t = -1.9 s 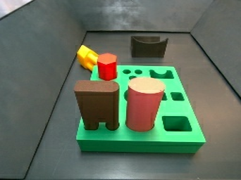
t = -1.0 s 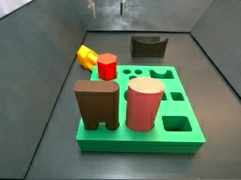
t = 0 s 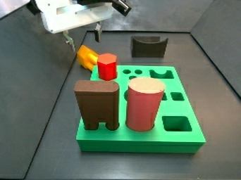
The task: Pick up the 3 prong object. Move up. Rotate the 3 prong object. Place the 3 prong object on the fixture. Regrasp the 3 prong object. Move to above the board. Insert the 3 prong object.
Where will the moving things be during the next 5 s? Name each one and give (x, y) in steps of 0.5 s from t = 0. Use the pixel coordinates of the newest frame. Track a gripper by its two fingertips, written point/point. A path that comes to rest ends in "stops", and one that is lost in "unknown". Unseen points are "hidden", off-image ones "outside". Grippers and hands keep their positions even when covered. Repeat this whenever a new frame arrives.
yellow three-prong object: (91, 59) (91, 59) (91, 59) (91, 59) (91, 59) (91, 58) (91, 54) (95, 43) (103, 29) (109, 18) (107, 17)
gripper: (98, 43)/(76, 51) (97, 50)/(77, 58) (100, 54)/(81, 63) (100, 58)/(81, 67) (94, 60)/(86, 64) (96, 59)/(88, 63) (96, 56)/(87, 60) (95, 46)/(86, 50) (106, 30)/(99, 33) (111, 20)/(104, 22) (112, 20)/(103, 22)

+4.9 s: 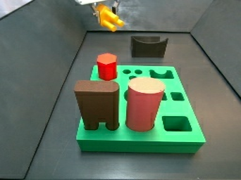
yellow three-prong object: (108, 17) (106, 17) (105, 17) (103, 16) (101, 16) (101, 15) (101, 15) (102, 14) (104, 14) (106, 14) (107, 14)
gripper: (112, 20)/(104, 22) (112, 20)/(103, 22) (112, 21)/(103, 21) (112, 22)/(103, 20) (111, 22)/(104, 20) (110, 23)/(105, 20) (108, 23)/(107, 19) (106, 23)/(109, 19) (105, 23)/(110, 19) (104, 22)/(111, 20) (103, 22)/(112, 20)

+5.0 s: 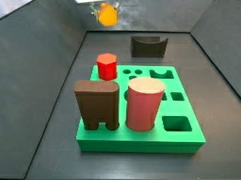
yellow three-prong object: (107, 14) (107, 15) (107, 23) (107, 33) (108, 39) stops
gripper: (103, 22)/(112, 20) (103, 21)/(112, 21) (102, 28)/(112, 28) (103, 41)/(112, 40) (104, 45)/(113, 44) (104, 45)/(113, 44) (99, 42)/(118, 41) (97, 28)/(119, 27) (96, 20)/(118, 18) (97, 23)/(117, 18) (99, 24)/(114, 18)

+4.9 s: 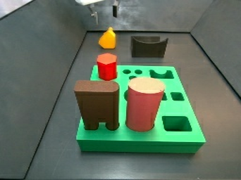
gripper: (99, 24)/(115, 18) (102, 24)/(112, 17) (105, 25)/(109, 17) (109, 25)/(105, 17) (113, 24)/(102, 18) (116, 23)/(99, 19) (118, 21)/(97, 20) (118, 20)/(96, 21) (117, 29)/(96, 30) (117, 41)/(97, 41) (112, 47)/(104, 47)

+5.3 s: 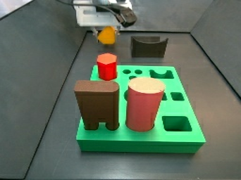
yellow three-prong object: (107, 34) (106, 22) (106, 8) (106, 0) hidden hidden (141, 0) (148, 0) (153, 1) (151, 9) (151, 24)
gripper: (112, 42)/(103, 42) (112, 30)/(103, 30) (112, 16)/(102, 16) outside/(101, 0) outside/(112, 0) outside outside/(134, 1) (155, 4)/(143, 5) (160, 5)/(148, 5) (158, 17)/(146, 17) (156, 37)/(146, 37)

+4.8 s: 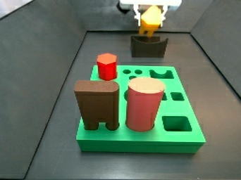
yellow three-prong object: (151, 20) (151, 29) (151, 33) stops
gripper: (156, 29)/(146, 28) (156, 39)/(146, 39) (161, 40)/(142, 40) (166, 28)/(142, 27) (169, 10)/(144, 9) (173, 2)/outside (172, 2)/outside (171, 2)/outside outside outside outside

